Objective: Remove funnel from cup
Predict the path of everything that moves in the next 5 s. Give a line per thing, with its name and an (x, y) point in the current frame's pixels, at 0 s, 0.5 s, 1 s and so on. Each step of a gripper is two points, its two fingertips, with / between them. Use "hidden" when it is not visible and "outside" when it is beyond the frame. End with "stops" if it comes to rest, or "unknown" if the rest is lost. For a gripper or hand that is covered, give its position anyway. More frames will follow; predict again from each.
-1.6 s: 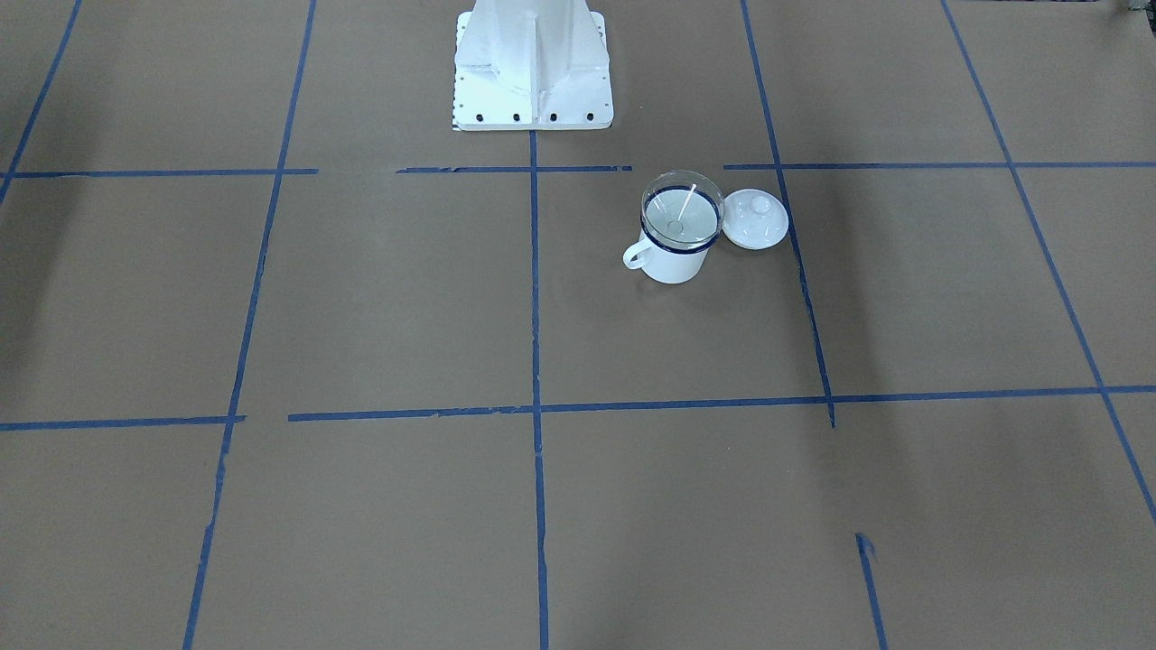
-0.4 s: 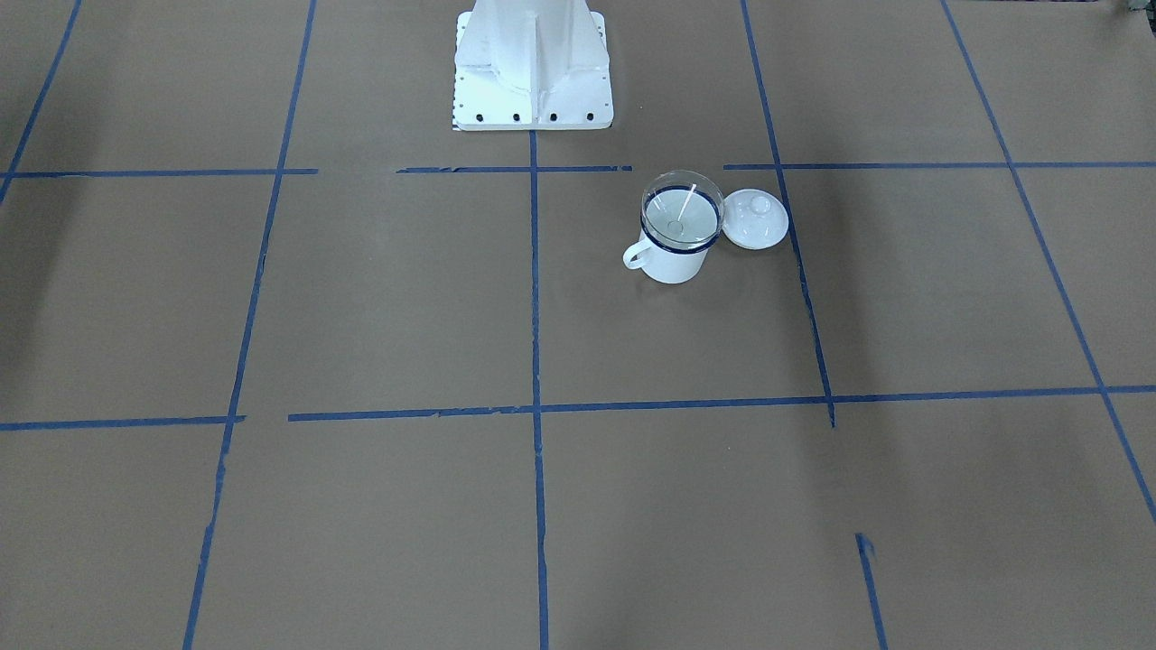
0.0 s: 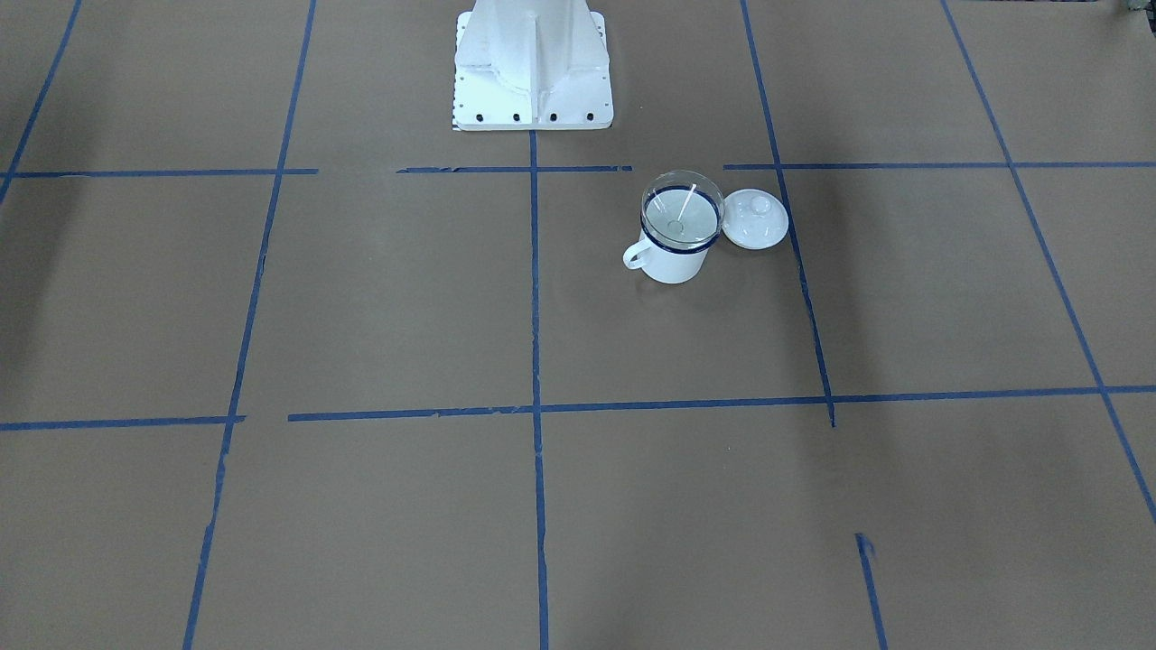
robot's left gripper: outside outside (1029, 223)/(977, 238) (821, 208)/(772, 233) (704, 194)/(654, 226) (675, 202)/(628, 234) (664, 212)/(631, 233) (667, 222)/(636, 239) (664, 226)/(637, 238) (659, 229)/(643, 237) (653, 231)/(649, 233)

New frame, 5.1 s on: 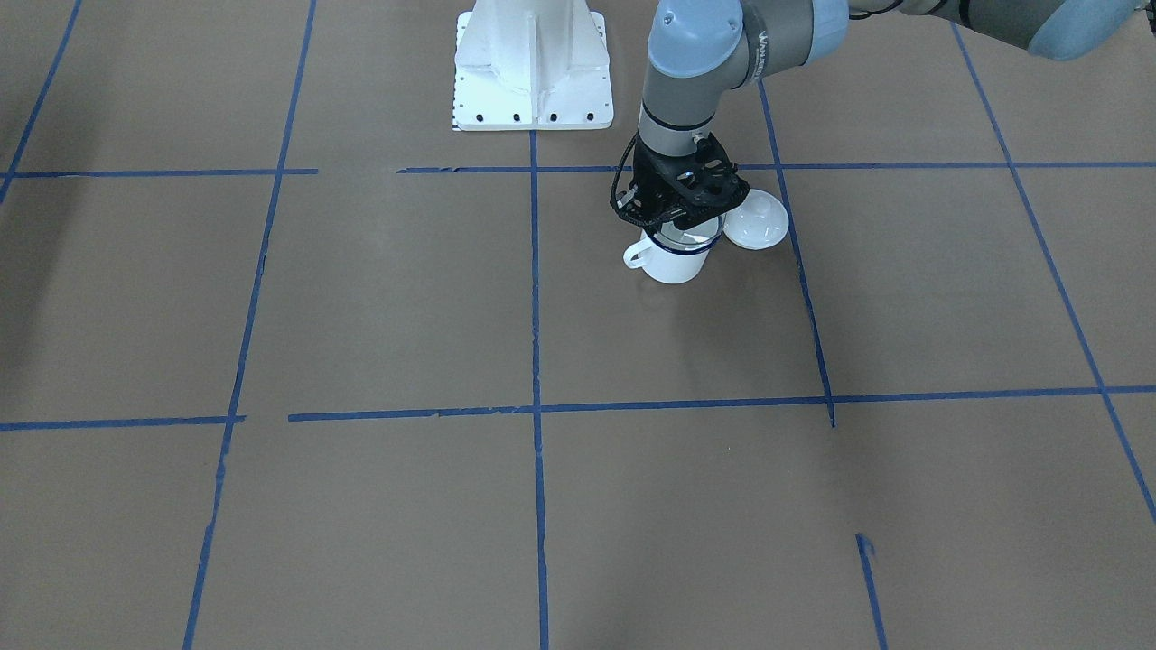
clear plastic funnel: (683, 215) (692, 211) (724, 218) (738, 284) (748, 374) (760, 457) (755, 462) (750, 467) stops
robot's left gripper: (651, 231)/(649, 232) (649, 219)/(647, 220) (687, 217)/(684, 218) (710, 283)/(708, 284) (731, 411)/(730, 412) (758, 466)/(758, 467) (757, 473)/(757, 474) (748, 468)/(747, 470) (750, 447)/(741, 465) (754, 399)/(722, 420) (814, 293)/(765, 315)

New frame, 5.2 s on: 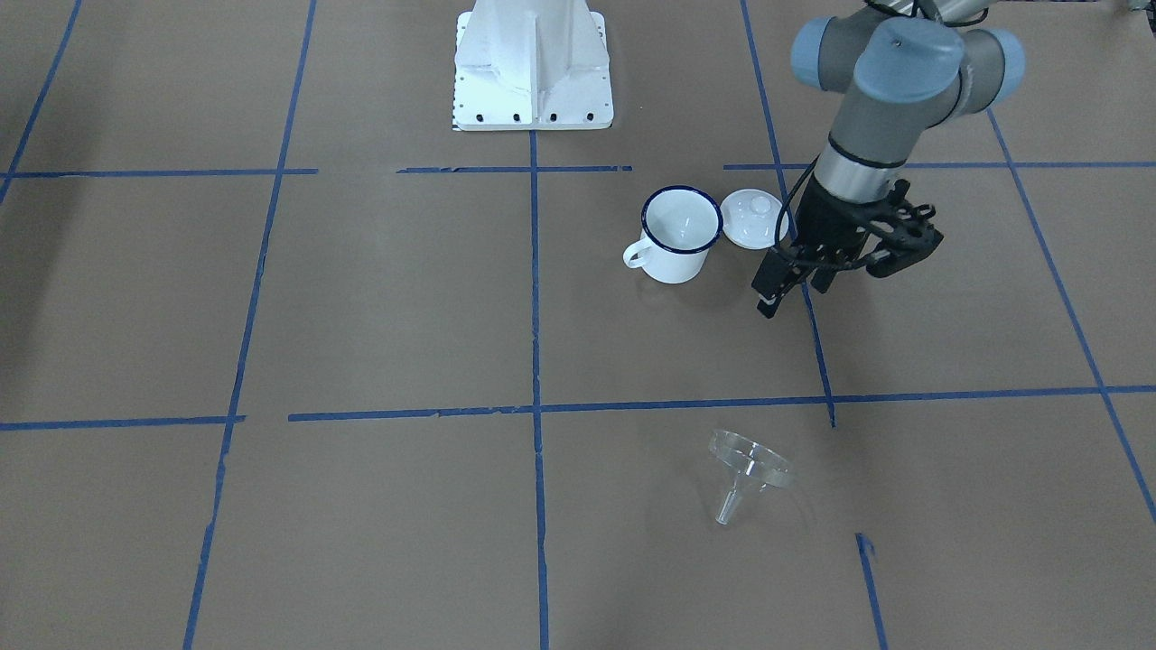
white round lid: (755, 218) (755, 218) (755, 218) (755, 218) (755, 218) (755, 218) (754, 218) (753, 216) (740, 207) (722, 196) (705, 185)
robot's left gripper: (834, 249)/(787, 272) (796, 189)/(757, 217) (777, 186)/(740, 214) (778, 201)/(742, 227) (771, 207)/(742, 228) (769, 201)/(740, 223) (762, 199)/(739, 217) (759, 198)/(745, 208) (764, 175)/(750, 186) (757, 152)/(743, 163) (709, 162)/(693, 175)

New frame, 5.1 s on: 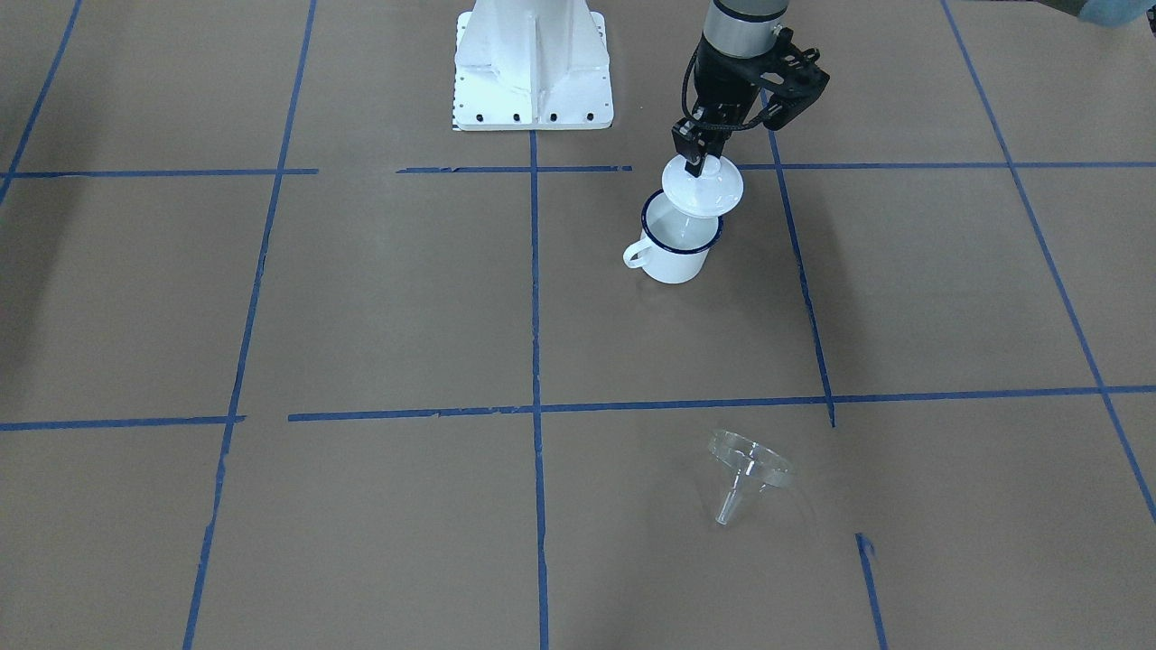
white round lid: (703, 184) (696, 192) (690, 200) (685, 208) stops
robot's left gripper: (706, 164)/(690, 177) (691, 178)/(675, 191) (690, 182)/(674, 195) (691, 184)/(674, 197) (691, 188)/(674, 200) (689, 188)/(672, 201) (689, 190)/(672, 202) (689, 192)/(672, 204) (696, 187)/(667, 208) (722, 185)/(671, 214) (859, 221)/(794, 241)

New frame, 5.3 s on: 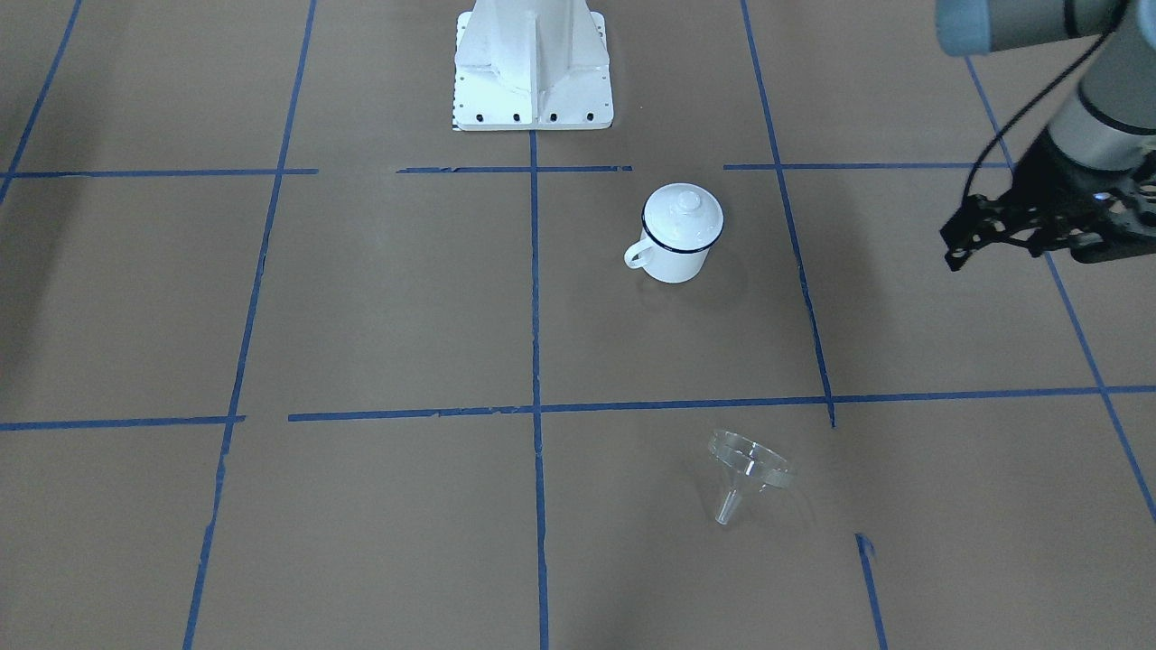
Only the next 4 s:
robot's left gripper: (1023, 254)/(948, 265) outside outside outside outside outside stops

